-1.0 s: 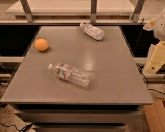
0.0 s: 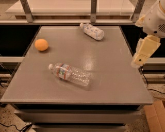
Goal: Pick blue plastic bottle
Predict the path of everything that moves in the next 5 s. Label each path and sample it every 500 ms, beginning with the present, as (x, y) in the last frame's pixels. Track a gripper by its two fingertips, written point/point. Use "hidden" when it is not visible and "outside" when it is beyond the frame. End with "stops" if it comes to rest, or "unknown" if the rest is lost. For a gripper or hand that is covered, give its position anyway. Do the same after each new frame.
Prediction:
robot gripper: (134, 66)/(136, 24) (120, 56)/(127, 21) (106, 46)/(118, 18) (104, 46)/(116, 18) (97, 45)/(110, 18) (87, 42)/(101, 17) (79, 40)/(94, 17) (77, 40)/(92, 19) (75, 39)/(91, 20) (77, 39)/(93, 21) (79, 39)/(94, 22)

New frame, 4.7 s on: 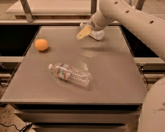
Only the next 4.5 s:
plastic bottle with blue and white label: (93, 32) (93, 32) (93, 32) (93, 32) (92, 31) (91, 32) (88, 33) (85, 32) (85, 26) (85, 21)
robot gripper: (78, 38)/(94, 21) (79, 39)/(95, 22) (80, 39)/(96, 23) (81, 40)/(96, 24) (81, 41)/(96, 26) (84, 39)/(94, 27) (85, 39)/(91, 29) (85, 37)/(90, 29) (85, 32)/(90, 24) (85, 28)/(90, 19)

